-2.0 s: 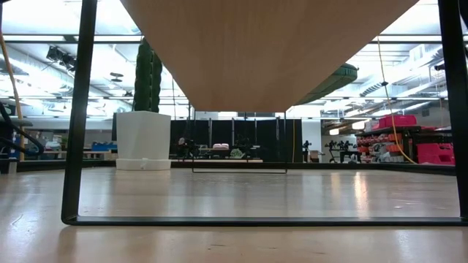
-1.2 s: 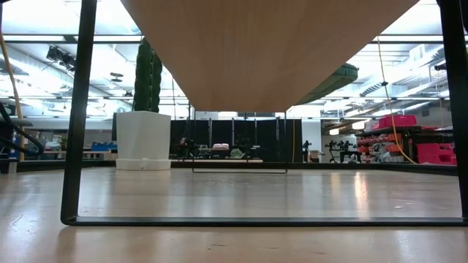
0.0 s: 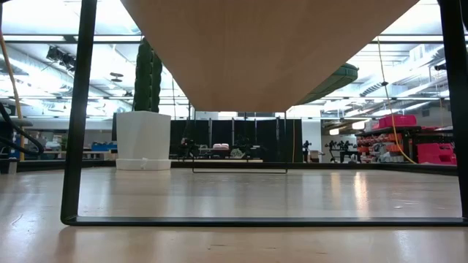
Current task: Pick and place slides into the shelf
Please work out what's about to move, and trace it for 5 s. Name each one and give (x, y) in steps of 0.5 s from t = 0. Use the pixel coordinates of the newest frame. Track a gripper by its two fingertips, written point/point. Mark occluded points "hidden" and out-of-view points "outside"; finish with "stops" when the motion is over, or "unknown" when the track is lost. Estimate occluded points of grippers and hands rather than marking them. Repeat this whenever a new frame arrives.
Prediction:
beige slide with treaded sole: hidden hidden hidden hidden hidden hidden (121, 1) (125, 6) (131, 13) (135, 18) (135, 18)
robot's right gripper: outside outside outside outside outside outside outside outside/(241, 2) (238, 1)/(234, 21) (215, 9)/(215, 14) (197, 5)/(197, 5)

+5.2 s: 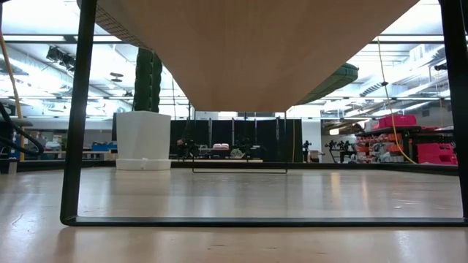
beige slide with treaded sole: (135, 18) (122, 10) stops
robot's right gripper: (198, 18)/(199, 19) (186, 5)/(186, 6) outside/(181, 4) outside outside outside outside outside outside outside outside

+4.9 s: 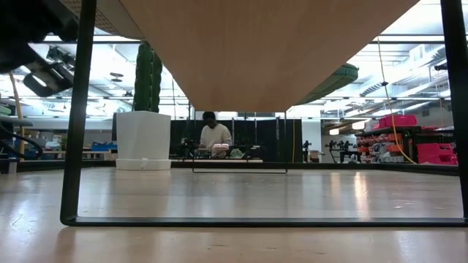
beige slide: hidden hidden hidden hidden hidden hidden hidden hidden (2, 19) (16, 12) (38, 8)

